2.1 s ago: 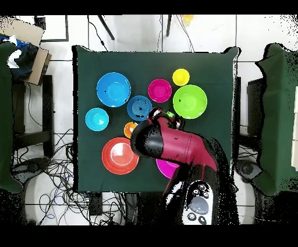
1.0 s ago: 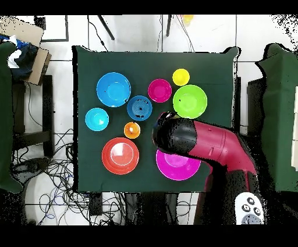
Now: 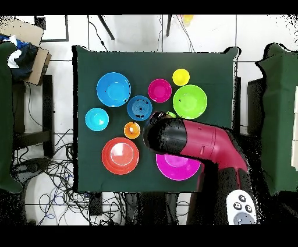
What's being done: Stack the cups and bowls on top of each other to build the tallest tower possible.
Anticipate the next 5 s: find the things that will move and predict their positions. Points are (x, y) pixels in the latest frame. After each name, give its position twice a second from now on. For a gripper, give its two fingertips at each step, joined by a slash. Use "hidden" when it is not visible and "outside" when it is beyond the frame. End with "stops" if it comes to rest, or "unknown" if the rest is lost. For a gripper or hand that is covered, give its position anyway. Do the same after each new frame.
gripper: (164, 118)/(174, 123) (161, 118)/(170, 123) (157, 122)/(166, 126) (149, 118)/(158, 122) (146, 116)/(155, 119) (144, 114)/(154, 117) (133, 113)/(143, 115) (131, 112)/(141, 115) (157, 113)/(167, 118) (160, 114)/(169, 118) (155, 114)/(165, 118)

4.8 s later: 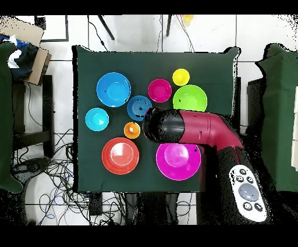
gripper: (158, 114)/(167, 118) (150, 114)/(159, 117) (140, 114)/(150, 117) (136, 115)/(146, 118) (138, 116)/(148, 119) (141, 117)/(151, 120) (145, 121)/(154, 124) (146, 123)/(155, 126) (148, 126)/(157, 128) (149, 126)/(157, 128) (141, 126)/(150, 129)

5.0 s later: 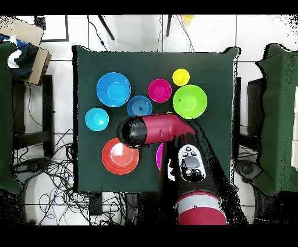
gripper: (140, 127)/(149, 129) (132, 127)/(141, 129) (137, 128)/(146, 130) (139, 128)/(148, 130) (139, 128)/(148, 130) (143, 126)/(152, 128) (145, 124)/(153, 127) (144, 123)/(152, 125) (142, 116)/(151, 119) (136, 114)/(146, 117) (132, 116)/(141, 118)

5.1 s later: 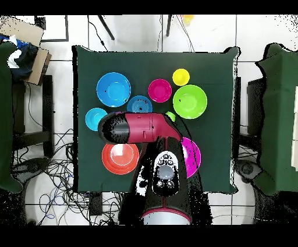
gripper: (132, 116)/(142, 119) (134, 117)/(143, 120) (134, 116)/(144, 119) (136, 117)/(145, 120) (140, 121)/(149, 124) (141, 124)/(150, 127) (140, 124)/(148, 127) (141, 122)/(149, 125) (139, 119)/(147, 121) (128, 116)/(136, 118) (142, 116)/(150, 120)

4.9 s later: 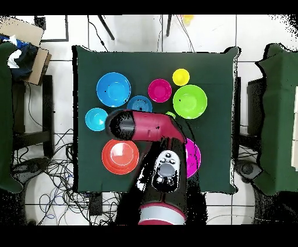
gripper: (138, 115)/(146, 119) (157, 123)/(165, 129) (148, 129)/(156, 134) (138, 130)/(147, 135) (140, 130)/(148, 135) (141, 131)/(149, 135) (141, 131)/(150, 136) (140, 133)/(148, 136) (142, 130)/(149, 134) (143, 130)/(151, 134) (140, 130)/(148, 133)

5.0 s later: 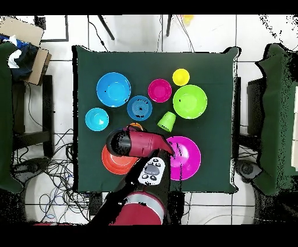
gripper: (140, 129)/(148, 133) (139, 124)/(147, 129) (139, 123)/(147, 127) (142, 124)/(150, 128) (143, 127)/(150, 131) stops

